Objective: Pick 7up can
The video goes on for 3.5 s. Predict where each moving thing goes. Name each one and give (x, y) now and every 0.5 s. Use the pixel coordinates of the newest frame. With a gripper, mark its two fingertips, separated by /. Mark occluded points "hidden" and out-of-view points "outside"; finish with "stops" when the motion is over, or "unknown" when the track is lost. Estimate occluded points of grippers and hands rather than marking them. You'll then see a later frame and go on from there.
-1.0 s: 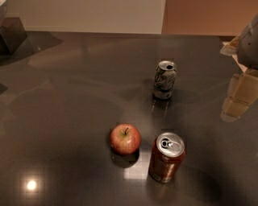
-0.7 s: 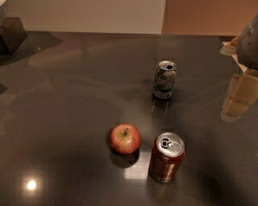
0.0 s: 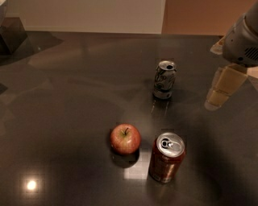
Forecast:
silver and green 7up can: (164, 80) (164, 80) (164, 80) (164, 80) (164, 80) (165, 79) (168, 74) (170, 64)
robot gripper with tan fingers: (210, 107)/(212, 50) (190, 99)/(198, 51) (174, 93)/(185, 53) (165, 92)/(177, 55) (160, 91)/(172, 57) (163, 84)/(166, 63) (167, 73)/(167, 63) (171, 63)/(171, 52)

